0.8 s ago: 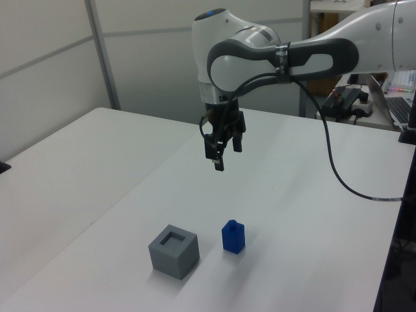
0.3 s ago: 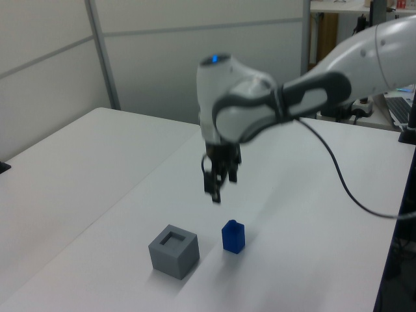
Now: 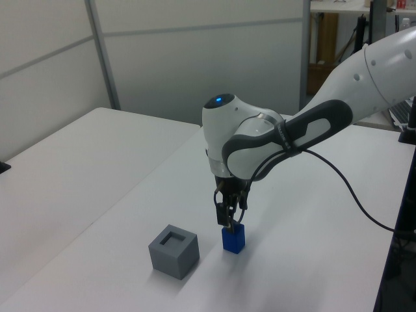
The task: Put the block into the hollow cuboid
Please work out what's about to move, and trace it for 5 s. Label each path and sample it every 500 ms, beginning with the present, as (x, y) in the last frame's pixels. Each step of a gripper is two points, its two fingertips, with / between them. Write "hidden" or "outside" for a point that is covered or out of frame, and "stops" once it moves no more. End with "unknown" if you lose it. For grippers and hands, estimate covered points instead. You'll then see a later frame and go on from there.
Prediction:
blue block: (233, 237) (234, 237) (227, 223) (211, 206) (186, 205) (174, 223) (176, 231) (173, 231) stops
gripper: (243, 209)/(230, 231) (246, 223)/(234, 243) (236, 223)/(228, 235) (222, 193)/(213, 204) (192, 199)/(183, 210) (183, 216)/(170, 227) (185, 223)/(172, 234) (182, 223)/(170, 235) (179, 225)/(168, 237) (179, 220)/(164, 237) (197, 183)/(177, 204)

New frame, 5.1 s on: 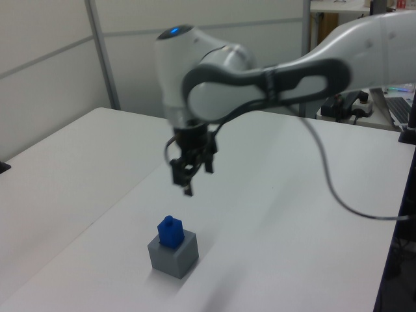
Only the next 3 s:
gripper: (207, 175)/(187, 196) (257, 122)/(242, 139) (262, 118)/(245, 133) (261, 117)/(245, 132) (260, 111)/(243, 125) stops

